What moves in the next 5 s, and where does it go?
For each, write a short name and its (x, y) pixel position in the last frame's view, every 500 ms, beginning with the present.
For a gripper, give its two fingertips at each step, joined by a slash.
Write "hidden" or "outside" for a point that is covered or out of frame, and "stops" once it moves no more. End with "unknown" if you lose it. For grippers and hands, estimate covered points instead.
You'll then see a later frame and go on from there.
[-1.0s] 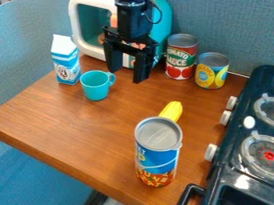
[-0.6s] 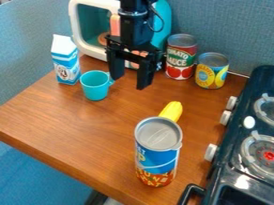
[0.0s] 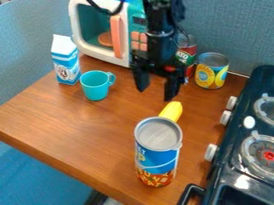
yellow toy corn cob: (168, 117) (168, 116) (168, 109) (169, 103) (170, 96) (101, 79) (27, 81) (26, 92) (36, 102) stops
black robot gripper: (142, 91)/(169, 100) (148, 105)/(175, 115) (151, 105)/(175, 114) (154, 105)/(175, 114) (156, 105)/(176, 113) (84, 87)/(103, 96) (10, 88)/(26, 98) (11, 97)/(26, 107) (21, 107)/(34, 115) (16, 107)/(36, 115) (18, 79)/(40, 91)

